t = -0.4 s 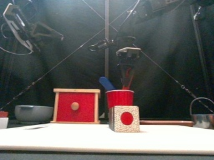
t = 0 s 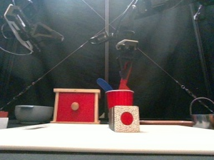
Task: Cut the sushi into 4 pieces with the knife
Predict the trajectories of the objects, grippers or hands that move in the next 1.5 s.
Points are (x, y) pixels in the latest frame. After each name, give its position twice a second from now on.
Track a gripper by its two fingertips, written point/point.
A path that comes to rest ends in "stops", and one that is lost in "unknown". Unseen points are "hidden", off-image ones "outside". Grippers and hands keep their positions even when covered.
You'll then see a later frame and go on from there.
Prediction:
red plastic knife: (124, 89) (121, 54) (120, 36) (118, 57)
robot's left gripper: (59, 36)/(59, 36) (60, 39)/(60, 38) (62, 29)/(62, 29) (78, 48)/(75, 34)
robot's right gripper: (121, 75)/(121, 75) (128, 36)/(128, 36) (139, 26)/(139, 27) (138, 45)/(137, 46)

